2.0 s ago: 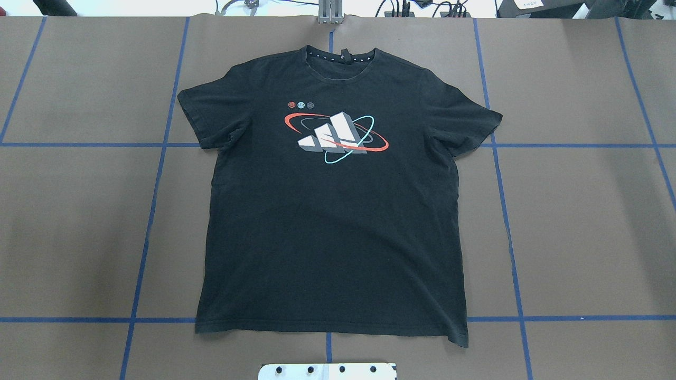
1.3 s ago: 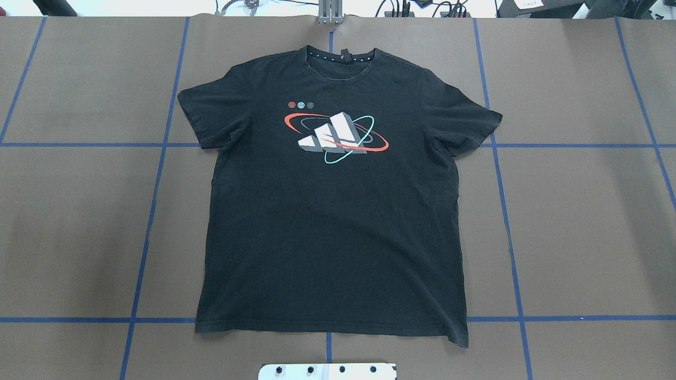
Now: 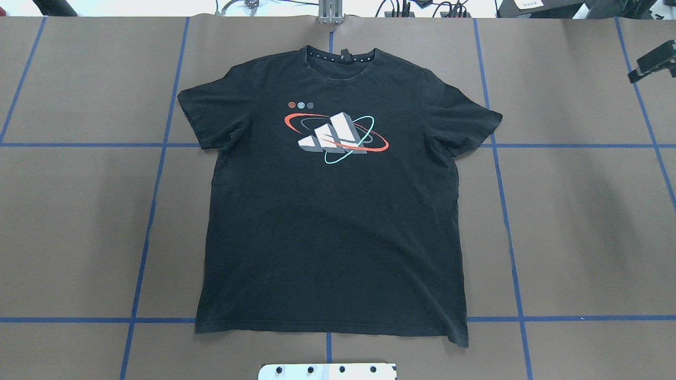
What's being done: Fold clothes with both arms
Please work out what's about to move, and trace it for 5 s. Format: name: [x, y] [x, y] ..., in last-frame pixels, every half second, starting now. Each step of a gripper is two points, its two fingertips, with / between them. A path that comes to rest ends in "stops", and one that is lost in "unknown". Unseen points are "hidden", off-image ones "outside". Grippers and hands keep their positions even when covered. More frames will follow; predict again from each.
robot's left gripper: outside outside [13, 59]/[43, 62] [49, 61]/[80, 62] [60, 63]/[90, 64] stops
robot's right gripper: [634, 79]/[672, 73] [556, 81]/[589, 76] [513, 88]/[545, 83] [487, 102]/[517, 97] [480, 113]/[507, 108] [481, 115]/[504, 111] [482, 117]/[505, 112] [484, 118]/[505, 114] [487, 118]/[502, 116] [492, 119]/[504, 117] [498, 117]/[498, 117]

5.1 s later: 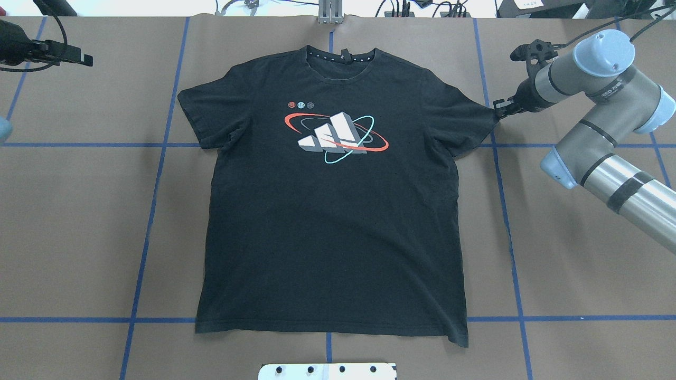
robot's left gripper: [61, 61]/[92, 62] [62, 61]/[92, 62] [61, 61]/[92, 63] [60, 61]/[91, 62] [61, 61]/[91, 62] [93, 58]/[123, 57] [154, 76]/[185, 74] [178, 92]/[204, 92] [177, 97]/[200, 96] [180, 97]/[199, 96] [184, 97]/[197, 96]
robot's right gripper: [498, 116]/[498, 116] [490, 99]/[490, 99] [431, 92]/[431, 92] [372, 91]/[372, 91] [366, 87]/[367, 87] [343, 76]/[373, 80] [340, 76]/[376, 84] [340, 76]/[377, 84] [341, 76]/[377, 84] stops

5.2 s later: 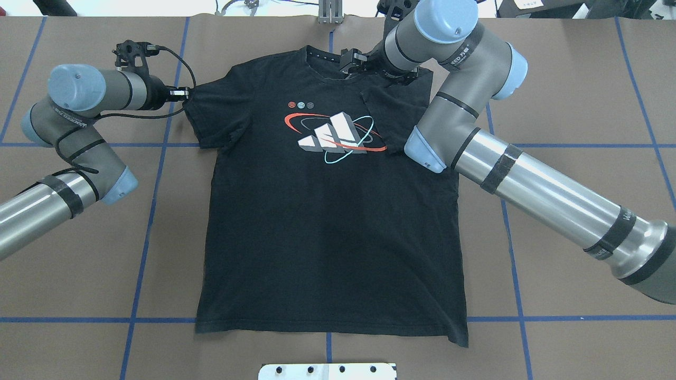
robot's left gripper: [185, 96]/[195, 96] [190, 94]/[190, 94] [202, 84]/[202, 84] [245, 87]/[245, 87] [299, 74]/[299, 74] [309, 77]/[309, 77] [307, 77]/[318, 72] [279, 99]/[308, 84] [225, 136]/[254, 121] [184, 157]/[214, 143] [177, 162]/[207, 148]
robot's right gripper: [347, 76]/[383, 84] [350, 75]/[386, 83] [353, 76]/[389, 83] [357, 78]/[393, 86] [362, 80]/[398, 88] [370, 81]/[405, 89] [371, 82]/[406, 90] [386, 101]/[421, 110] [428, 143]/[462, 157] [438, 222]/[473, 232] [426, 290]/[463, 297]

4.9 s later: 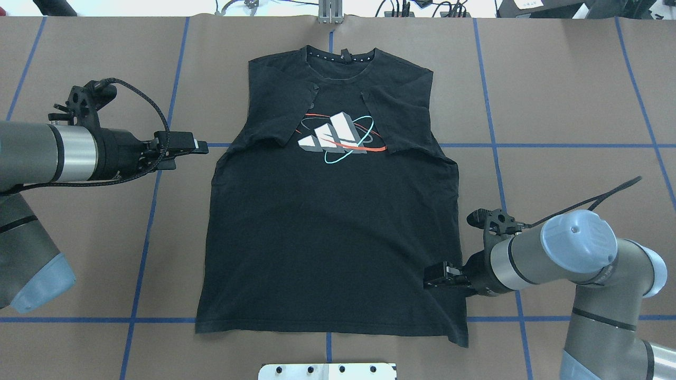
robot's left gripper: [177, 162]/[207, 148] [179, 162]/[209, 147] [179, 161]/[209, 147] [179, 161]/[209, 147] [179, 161]/[209, 147] [179, 161]/[209, 147] [179, 161]/[209, 147] [179, 161]/[209, 147] [191, 192]/[220, 177] [190, 270]/[221, 257] [190, 304]/[224, 292]
robot's right gripper: [426, 284]/[463, 291] [431, 310]/[469, 316] [433, 317]/[471, 323] [433, 323]/[471, 327] [436, 324]/[469, 328] [437, 325]/[468, 330] [450, 335]/[454, 335] [454, 331]/[455, 331] [451, 325]/[453, 325] [445, 325]/[447, 326] [442, 324]/[444, 325]

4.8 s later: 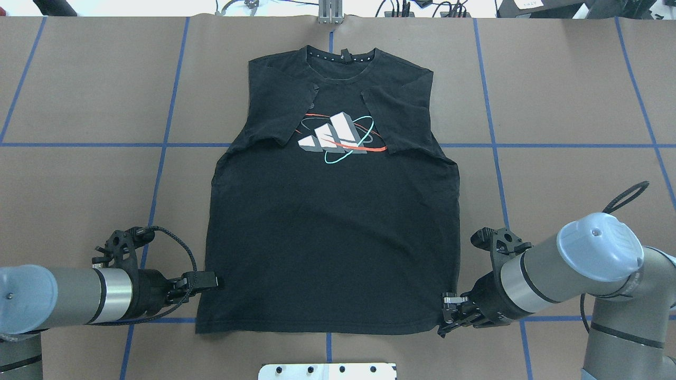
robot's left gripper: [190, 295]/[223, 283] [190, 311]/[225, 300] [196, 321]/[230, 311] [204, 324]/[234, 315] [210, 323]/[231, 317] [205, 322]/[226, 315] [202, 320]/[223, 314] [204, 320]/[221, 314] [206, 319]/[217, 316] stops
robot's right gripper: [443, 324]/[445, 325] [443, 324]/[444, 324] [444, 321]/[445, 321] [448, 315]/[450, 316] stops

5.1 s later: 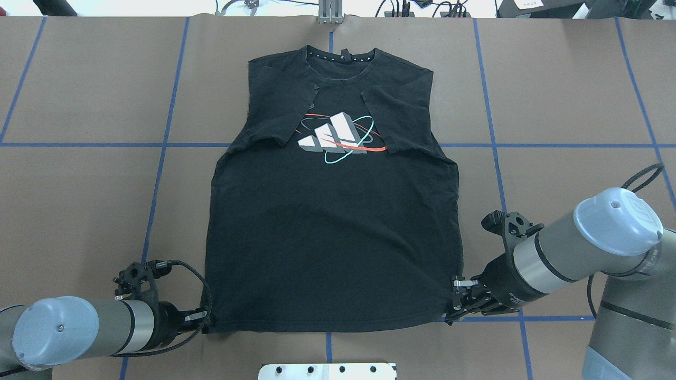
black printed t-shirt: [335, 197] [335, 197] [335, 197] [335, 197] [335, 202] [336, 215] [336, 239] [334, 244] [332, 222] [331, 193] [326, 182]
robot's left gripper: [202, 323]/[215, 319] [202, 327]/[214, 323] [201, 329]/[214, 326] [203, 329]/[211, 327] [210, 327]/[211, 327] [206, 338]/[206, 338] outside outside [199, 293]/[199, 293] [184, 200]/[184, 200] [192, 156]/[192, 156]
robot's right gripper: [451, 312]/[452, 313] [450, 312]/[452, 313] [451, 312]/[452, 312] [453, 309]/[454, 309] [454, 307]/[455, 307] [464, 319]/[466, 319] [493, 355]/[494, 356] [502, 345]/[504, 345] [487, 262]/[488, 262] [474, 199]/[475, 200] [445, 138]/[446, 139]

